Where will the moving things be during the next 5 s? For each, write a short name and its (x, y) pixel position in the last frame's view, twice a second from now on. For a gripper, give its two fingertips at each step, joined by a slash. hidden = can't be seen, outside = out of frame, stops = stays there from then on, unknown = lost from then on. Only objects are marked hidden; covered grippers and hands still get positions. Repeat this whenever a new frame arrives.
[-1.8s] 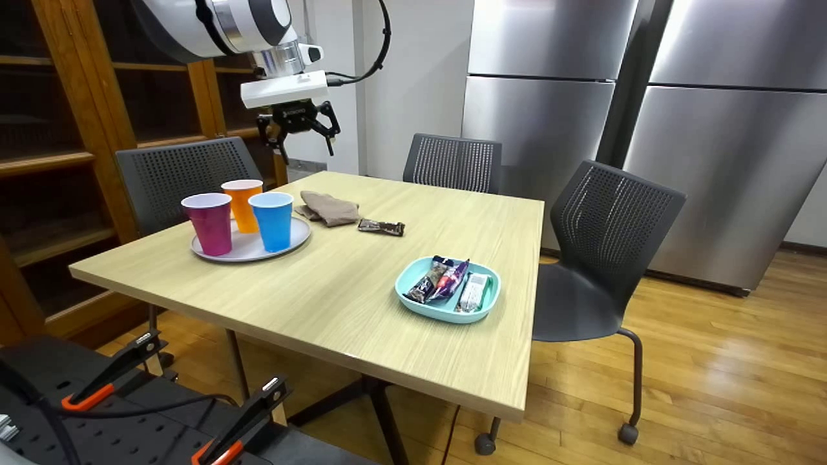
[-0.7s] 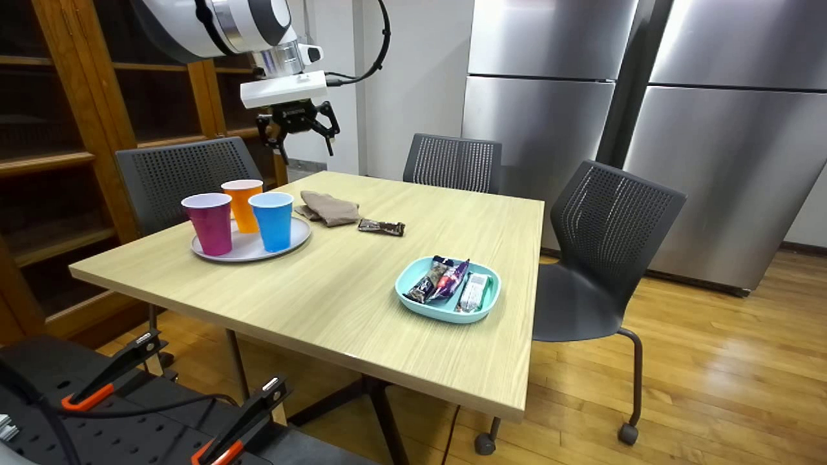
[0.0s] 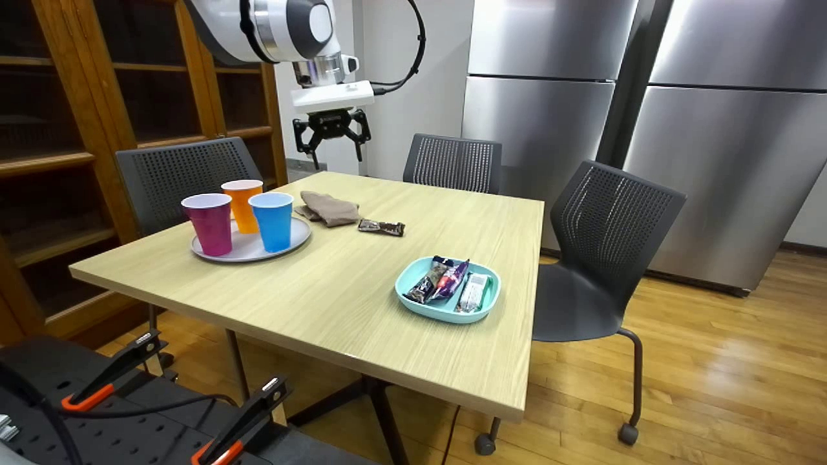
gripper: (358, 160)/(320, 168) (387, 165)/(350, 171) (389, 171)/(353, 173) (393, 179)/(360, 179) (393, 179)/(361, 178) (391, 190)/(360, 187) (391, 205)/(367, 197) (385, 215)/(371, 203) (381, 222)/(371, 209) (382, 228)/(376, 214) (383, 234)/(378, 221)

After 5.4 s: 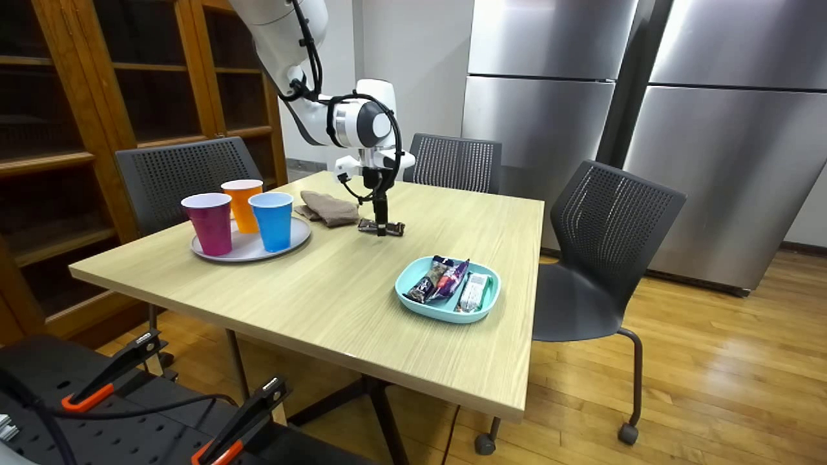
dark-wrapped candy bar: (381, 227) (380, 227) (381, 226) (381, 224) (380, 211) (392, 202) (407, 209) (418, 224) (418, 235) (419, 247) (418, 255)
gripper: (383, 236)/(378, 223) (382, 236)/(379, 226) (381, 232)/(381, 230) (382, 229)/(381, 228) (381, 214)/(379, 213) (393, 205)/(390, 204) (416, 211)/(412, 210) (424, 229)/(419, 228) (432, 242)/(426, 242) (430, 252)/(424, 252) (424, 259)/(418, 258)

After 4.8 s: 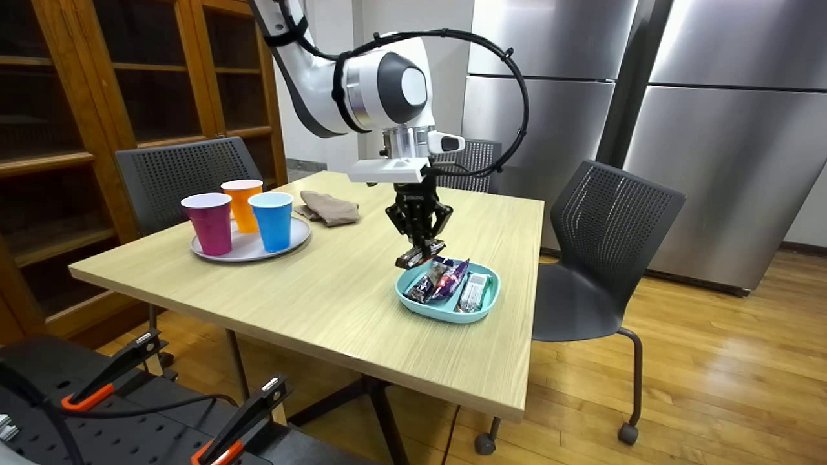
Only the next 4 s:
dark-wrapped candy bar: (420, 253) (415, 259) (413, 274) stops
gripper: (427, 257)/(421, 256) (421, 261)/(415, 261) (426, 265)/(415, 264) (439, 261)/(404, 259) (433, 253)/(393, 246) (399, 236)/(361, 226) (375, 235)/(335, 226) (366, 237)/(325, 228) (366, 237)/(325, 228)

